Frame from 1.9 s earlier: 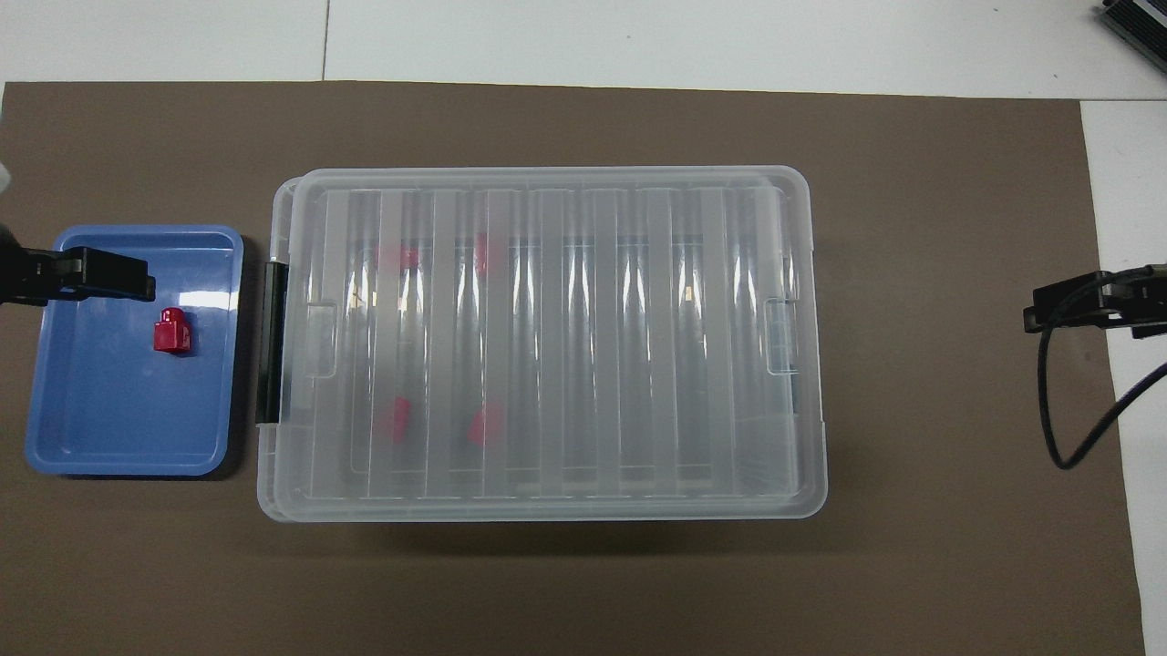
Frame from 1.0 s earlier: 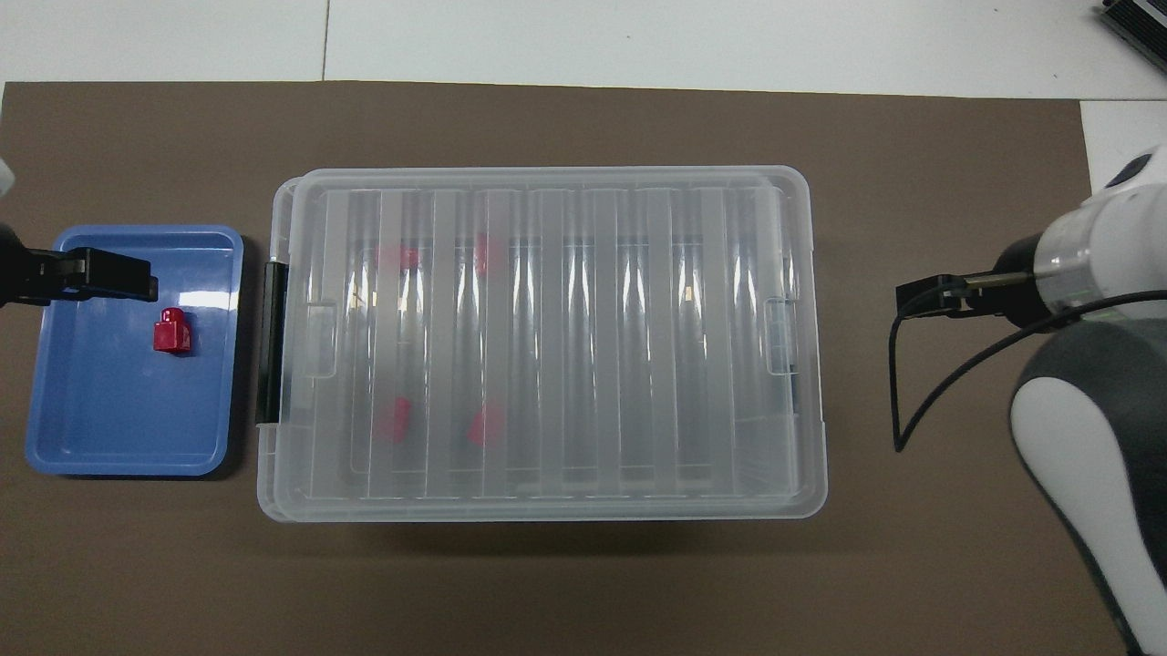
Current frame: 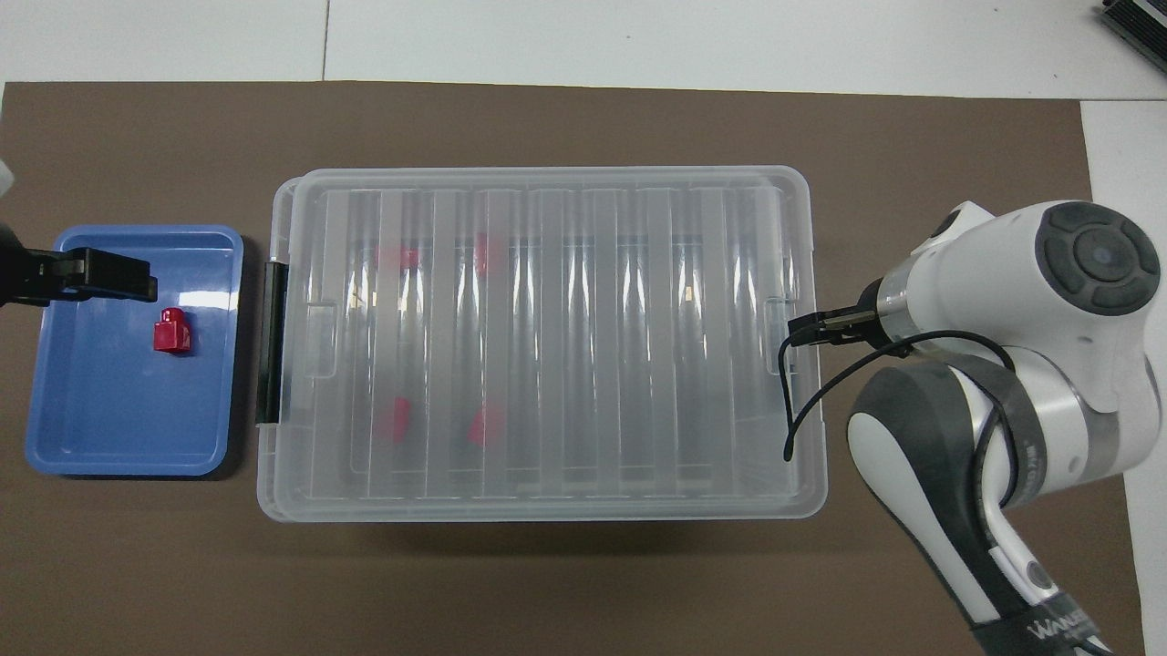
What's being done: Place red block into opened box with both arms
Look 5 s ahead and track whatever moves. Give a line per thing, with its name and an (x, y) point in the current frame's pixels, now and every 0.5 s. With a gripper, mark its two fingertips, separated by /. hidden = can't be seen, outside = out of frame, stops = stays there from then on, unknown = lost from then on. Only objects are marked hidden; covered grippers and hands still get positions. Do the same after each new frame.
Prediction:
clear ribbed plastic lid: (551, 341) (551, 341) (554, 341) (567, 340) (601, 339) (624, 339) (645, 339) (664, 339) (674, 339) (684, 339) (699, 339)
robot's left gripper: (144, 287)/(42, 293) (143, 287)/(42, 293) (143, 287)/(41, 293) (142, 287)/(40, 293) (142, 289)/(40, 294) (110, 287)/(8, 294) (56, 289)/outside (101, 312)/(17, 318) (151, 317)/(76, 331) (179, 308)/(112, 324) (192, 313)/(126, 322)
robot's right gripper: (884, 325)/(808, 334) (879, 334)/(805, 343) (879, 337)/(805, 345) (887, 335)/(812, 343) (921, 329)/(847, 337) (948, 328)/(874, 333) (967, 328)/(892, 330) (988, 330)/(912, 329) (1004, 331)/(927, 331) (1011, 331)/(934, 331) (1027, 329)/(947, 331)

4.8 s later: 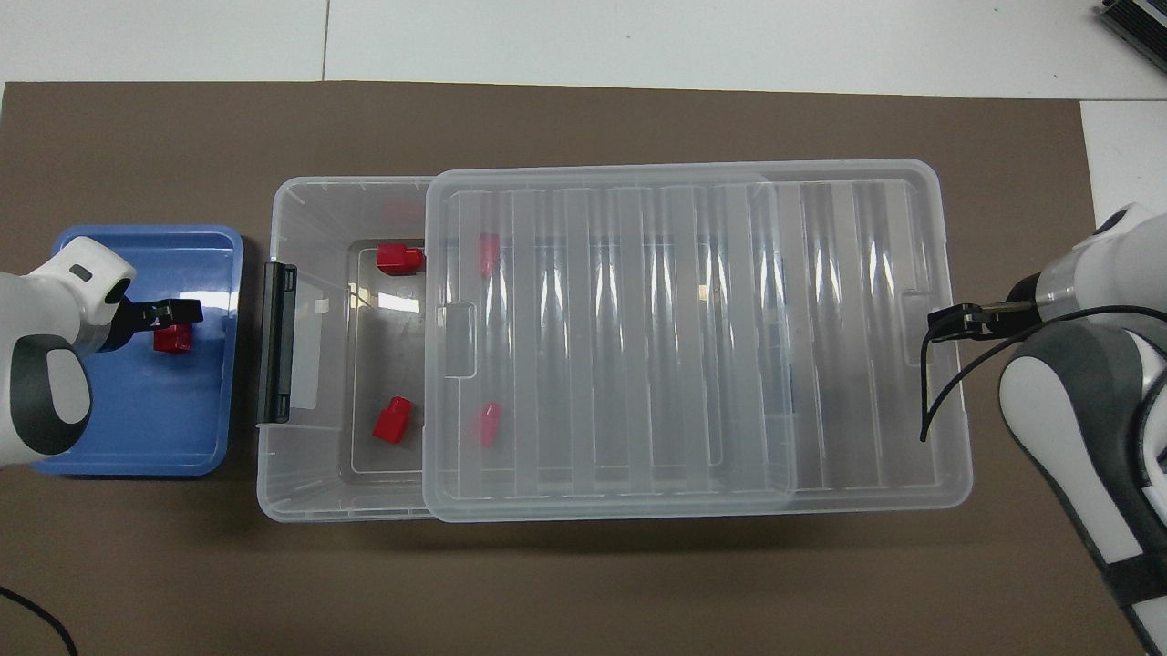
clear ribbed plastic lid: (691, 339) (715, 339) (726, 339) (737, 339) stops
red block: (171, 332) (171, 332) (170, 330) (165, 325) (133, 299) (242, 289) (322, 290) (371, 306) (386, 318) stops
robot's left gripper: (192, 311)/(127, 323) (195, 321)/(130, 329) (196, 332)/(147, 337) (179, 329)/(156, 331) (137, 302)/(107, 304) (273, 291)/(242, 300) (338, 286)/(309, 296) (386, 304)/(360, 313) (400, 317)/(376, 325) stops
robot's right gripper: (1020, 330)/(941, 331) (1046, 330)/(966, 332) (1060, 331)/(979, 332) (1076, 330)/(993, 330) (1108, 318)/(1019, 317) outside/(1073, 332) outside/(1069, 333) (1154, 338)/(1056, 332) stops

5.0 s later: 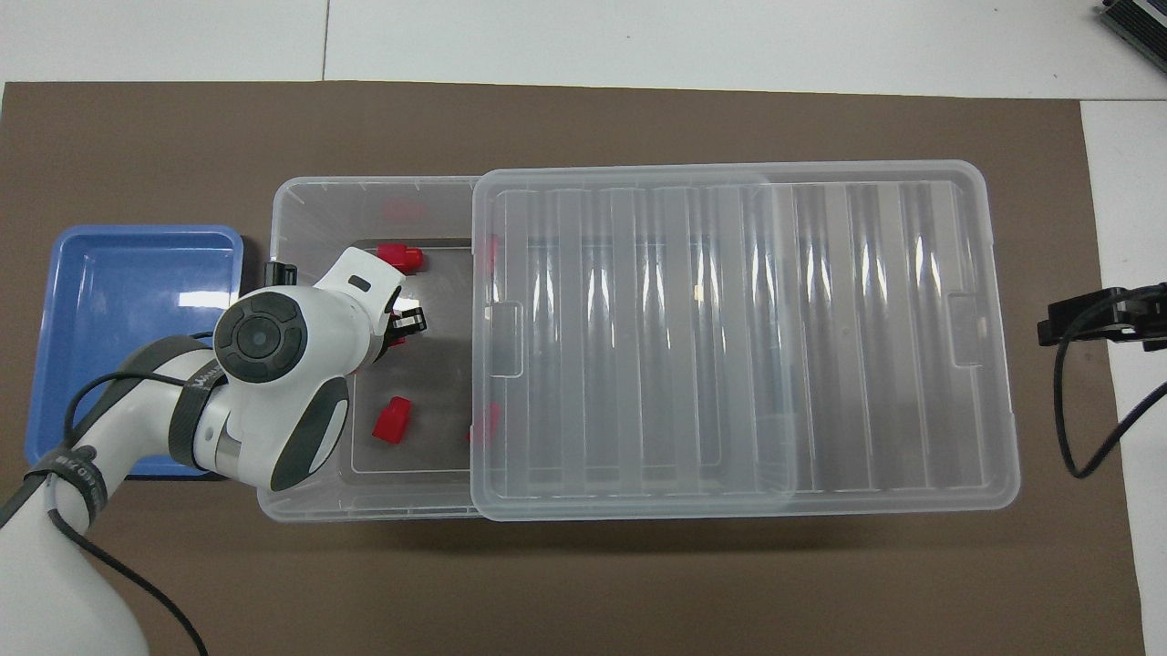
robot's left gripper: (400, 324)/(377, 331) (404, 321)/(382, 327) (409, 318)/(371, 329) (419, 314)/(357, 332) (404, 315)/(334, 334) (396, 322)/(318, 341) (254, 327)/(159, 334) (132, 322)/(35, 327) (124, 312)/(24, 316) (143, 319)/(43, 320) (142, 292)/(37, 291)

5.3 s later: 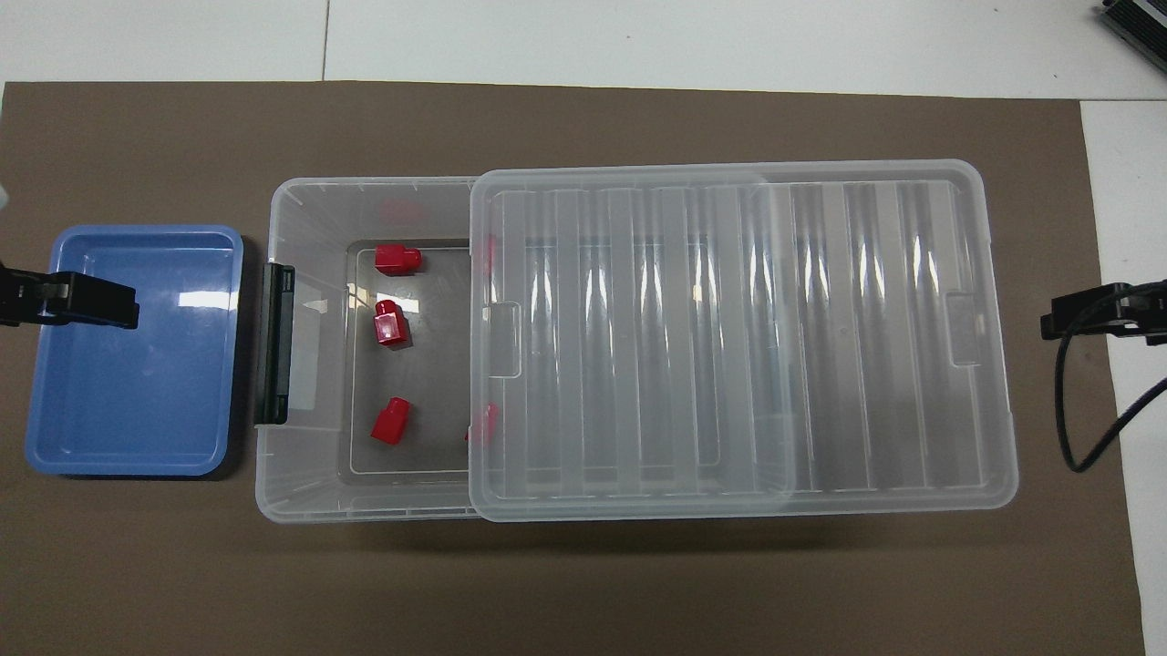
clear ribbed plastic lid: (737, 339) (737, 339) (737, 339) (737, 339) (737, 339) (737, 339) (737, 339) (737, 339) (700, 339) (649, 339) (598, 341)
robot's right gripper: (1152, 331)/(1054, 326) (1154, 331)/(1055, 326) (1154, 331)/(1055, 326) (1154, 331)/(1055, 326) (1151, 323)/(1053, 320) (1117, 304)/(1074, 308) (1040, 282)/(1039, 282) (1009, 283)/(1008, 283) (966, 281)/(966, 281) (918, 282)/(917, 282) (865, 288)/(865, 288)

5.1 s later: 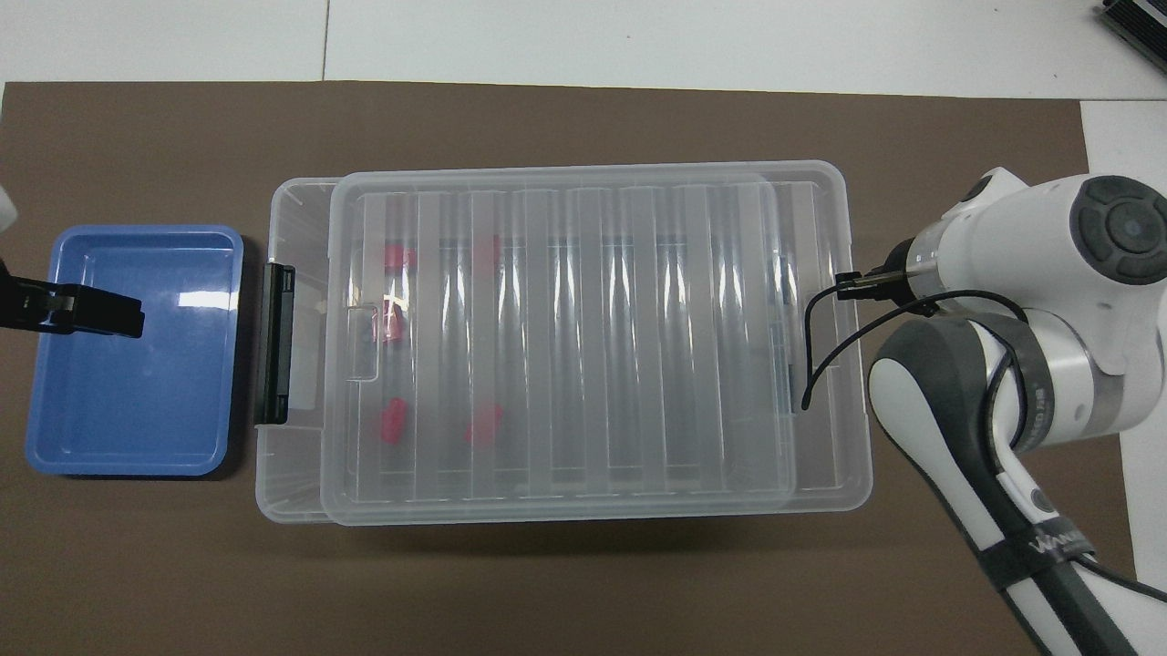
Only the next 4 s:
clear ribbed plastic lid: (593, 341) (567, 341) (560, 341) (545, 343) stops
robot's right gripper: (862, 288)/(862, 288) (839, 293)/(839, 293) (831, 294)/(830, 294) (817, 297)/(816, 298) (831, 294)/(830, 294) (944, 302)/(943, 302) (1093, 336)/(1051, 333) (1162, 330)/(1060, 321) (1158, 331)/(1056, 324)

